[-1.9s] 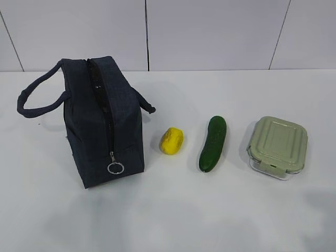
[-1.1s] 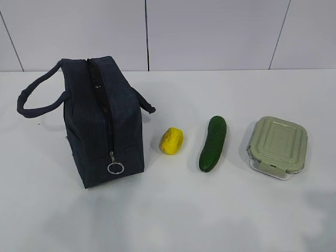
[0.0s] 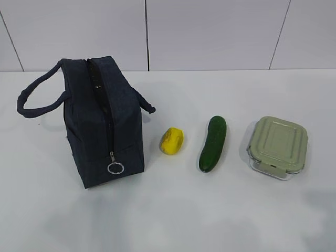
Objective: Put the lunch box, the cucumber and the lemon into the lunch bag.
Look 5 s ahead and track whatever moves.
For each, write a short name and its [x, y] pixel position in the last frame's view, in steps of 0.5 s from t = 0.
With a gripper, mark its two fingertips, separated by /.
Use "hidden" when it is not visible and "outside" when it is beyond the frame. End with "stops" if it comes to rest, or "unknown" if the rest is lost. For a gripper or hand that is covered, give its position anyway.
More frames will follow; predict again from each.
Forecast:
robot's right gripper: outside outside outside outside outside [321, 157]/outside [288, 139]/[303, 147] [282, 116]/[291, 128] [289, 115]/[294, 127] [308, 116]/[312, 131] [302, 130]/[306, 145]

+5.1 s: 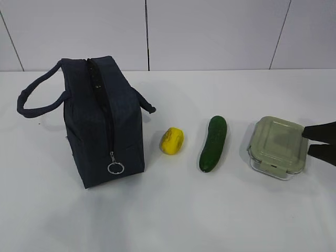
robot's right gripper: [303, 132]/[307, 147] [318, 137]/[322, 152] [315, 140]/[320, 158] [318, 129]/[323, 147] [305, 137]/[310, 154] [301, 140]/[306, 158] [302, 138]/[307, 155] [295, 139]/[300, 156] [292, 138]/[297, 155] [292, 137]/[297, 154] [291, 140]/[295, 159]

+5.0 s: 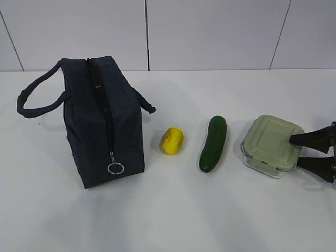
robot's right gripper: [291, 140]/[295, 159] [291, 138]/[296, 157] [291, 136]/[296, 158] [282, 139]/[288, 160] [283, 138]/[288, 158] [283, 137]/[288, 158] [283, 138]/[288, 157] [284, 139]/[288, 156] stops

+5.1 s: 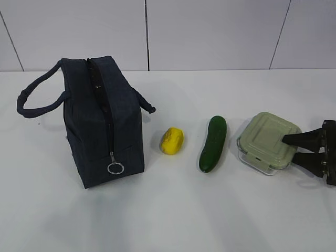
glass lunch box with green lid: [269, 143] [269, 143] [269, 143] [269, 143] [269, 143] [269, 143] [269, 144] [271, 144] [272, 141] [275, 136] [278, 127]
robot's right gripper: [284, 140]/[287, 154] [284, 140]/[287, 154] [284, 141]/[287, 155] [284, 140]/[287, 155] [284, 140]/[287, 155] [284, 141]/[286, 155] [285, 141]/[288, 155] [285, 140]/[288, 155] [287, 136]/[291, 150] [289, 132]/[293, 147] [293, 122]/[296, 137]

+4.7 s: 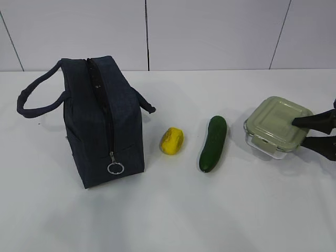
glass lunch box with green lid: [278, 127] [278, 126] [273, 113] [267, 103] [258, 104] [254, 105] [254, 105] [254, 105] [254, 105] [244, 106] [231, 88]
robot's left gripper: outside outside outside outside [7, 79]/[21, 62] [37, 85]/[51, 71] [77, 91]/[93, 79] [72, 98]/[89, 87] [78, 102]/[92, 92] [85, 97]/[85, 97] [84, 99]/[84, 99]
robot's right gripper: [293, 123]/[296, 138] [293, 122]/[296, 137] [287, 110]/[290, 125] [284, 97]/[287, 112] [272, 99]/[275, 114] [268, 99]/[271, 114] [268, 99]/[271, 114] [268, 99]/[271, 114] [268, 99]/[271, 114] [265, 100]/[268, 115] [245, 85]/[248, 100]

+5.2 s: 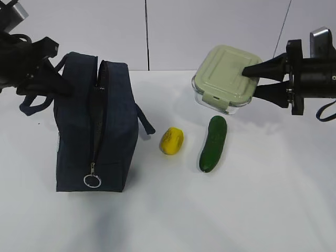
glass lunch box with green lid: [227, 79] [196, 61] [169, 60] [159, 61] [151, 69] [144, 84] [137, 97] [132, 105] [126, 112] [117, 118] [108, 124]
navy zippered lunch bag: [93, 124] [88, 125] [94, 127] [98, 129] [101, 132] [103, 134] [105, 137] [103, 138] [102, 139] [99, 141] [96, 142]
robot's left gripper: [79, 95]/[79, 95] [77, 90]/[77, 89] [88, 94]/[89, 94] [98, 98]/[99, 98] [99, 97]/[99, 97] [101, 100]/[101, 100] [104, 101]/[104, 101] [109, 99]/[110, 98] [110, 99]/[110, 99] [113, 96]/[113, 96] [113, 97]/[113, 97]
robot's right gripper: [241, 74]/[244, 89] [211, 52]/[215, 69] [186, 53]/[191, 70] [173, 54]/[178, 72] [169, 53]/[174, 71] [156, 57]/[162, 75] [156, 90]/[163, 105] [157, 106]/[165, 119] [139, 106]/[148, 119] [125, 101]/[136, 112] [116, 114]/[128, 123]

